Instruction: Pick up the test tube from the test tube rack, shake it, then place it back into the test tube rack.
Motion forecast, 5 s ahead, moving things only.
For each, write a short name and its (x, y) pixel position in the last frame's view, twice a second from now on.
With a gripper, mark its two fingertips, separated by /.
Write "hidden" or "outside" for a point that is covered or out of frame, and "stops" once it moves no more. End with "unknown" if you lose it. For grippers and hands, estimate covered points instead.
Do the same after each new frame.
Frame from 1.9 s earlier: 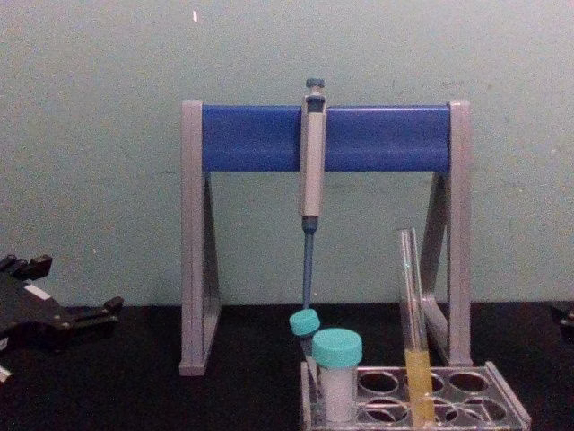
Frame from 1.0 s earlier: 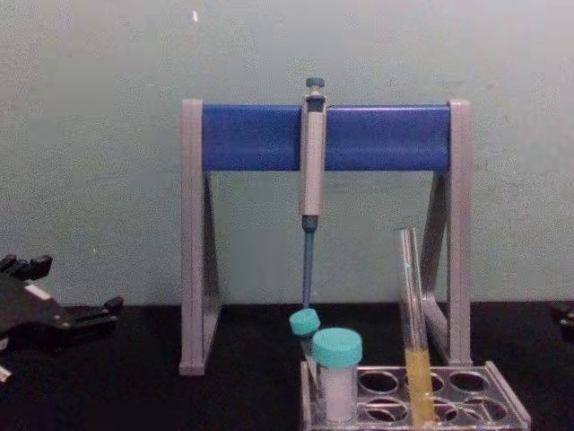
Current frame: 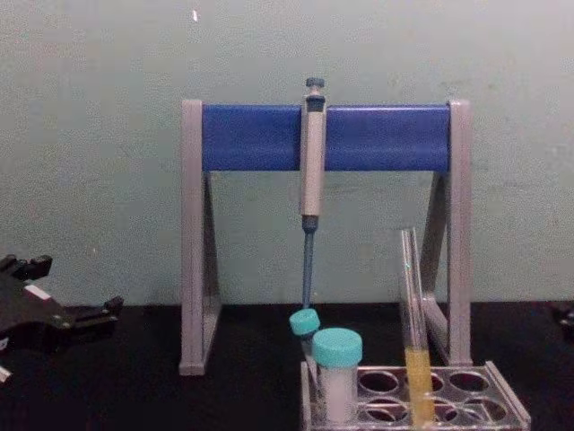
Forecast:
robot's right gripper: (556, 308)/outside (556, 307)/outside (550, 312)/outside (509, 313)/outside (448, 328)/(510, 297) (408, 331)/(466, 301) (380, 322)/(436, 294) (370, 321)/(424, 293) (373, 318)/(421, 294) (386, 311)/(410, 300) (393, 309)/(407, 302)

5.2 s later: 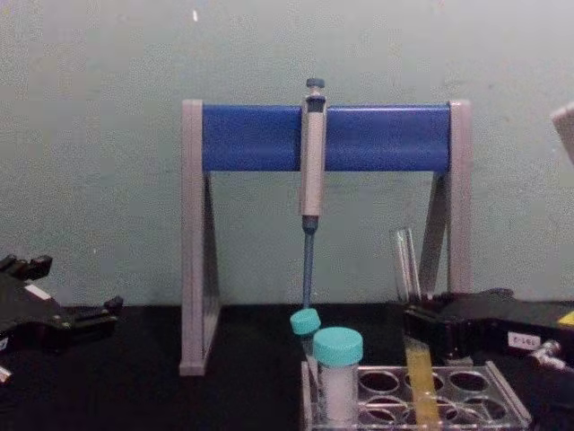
glass test tube with yellow liquid: (416, 339) (426, 322) (435, 272) (438, 228) (438, 203) (480, 215) (448, 233) (438, 226) (440, 213) (462, 213) (490, 230)
robot's right gripper: (393, 309)/(407, 302) (403, 291)/(417, 284) (419, 243)/(433, 237) (418, 177)/(433, 172) (414, 173)/(429, 168) (466, 182)/(481, 177) (432, 204)/(447, 199) (393, 189)/(407, 184) (401, 184)/(415, 180) (456, 173)/(471, 169) (479, 203)/(494, 197)

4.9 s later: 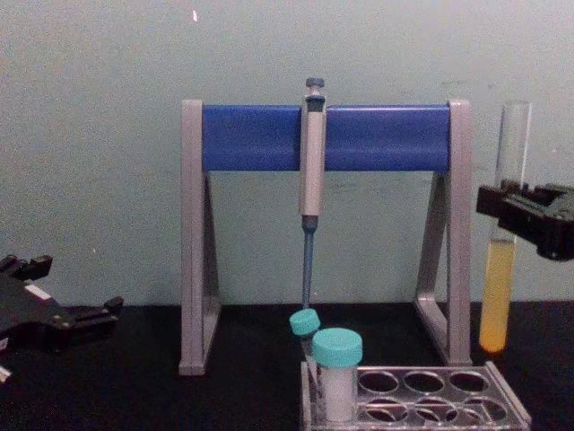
glass test tube with yellow liquid: (504, 227) (436, 241) (422, 220) (437, 210) (457, 209) (491, 228) (460, 254) (416, 225) (441, 201) (452, 202) (452, 203)
robot's right gripper: (485, 194)/(500, 189) (418, 216)/(433, 210) (404, 187)/(418, 183) (419, 181)/(434, 176) (436, 179)/(451, 174) (485, 199)/(500, 193) (433, 227)/(448, 221) (393, 189)/(408, 184) (429, 174)/(444, 169) (438, 174)/(453, 170) (437, 173)/(451, 169)

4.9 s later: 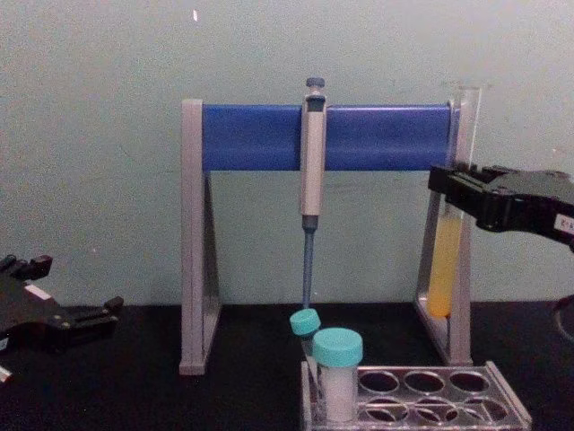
glass test tube with yellow liquid: (453, 202) (448, 208) (446, 233) (443, 263) (436, 279) (433, 298) (433, 320) (432, 331) (430, 339) (418, 340) (415, 340)
robot's right gripper: (437, 173)/(452, 169) (432, 177)/(446, 173) (429, 201)/(444, 197) (426, 230)/(440, 225) (418, 241)/(433, 236) (416, 267)/(430, 262) (415, 288)/(429, 282) (414, 301)/(428, 295) (412, 312)/(426, 305) (410, 314)/(427, 306) (393, 319)/(438, 299)

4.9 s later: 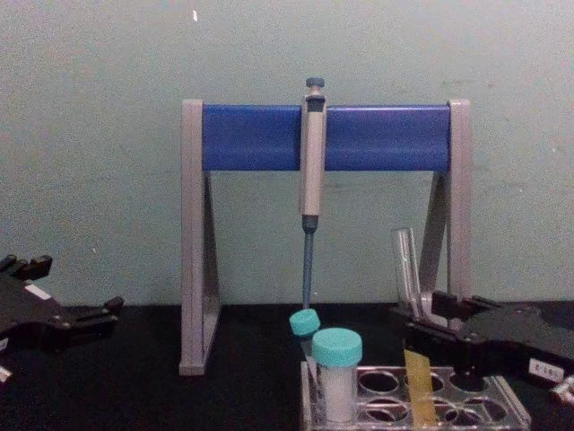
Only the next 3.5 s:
robot's right gripper: (397, 318)/(435, 301) (387, 323)/(446, 297) (414, 314)/(475, 286) (540, 316)/outside (541, 390)/outside (528, 417)/outside stops

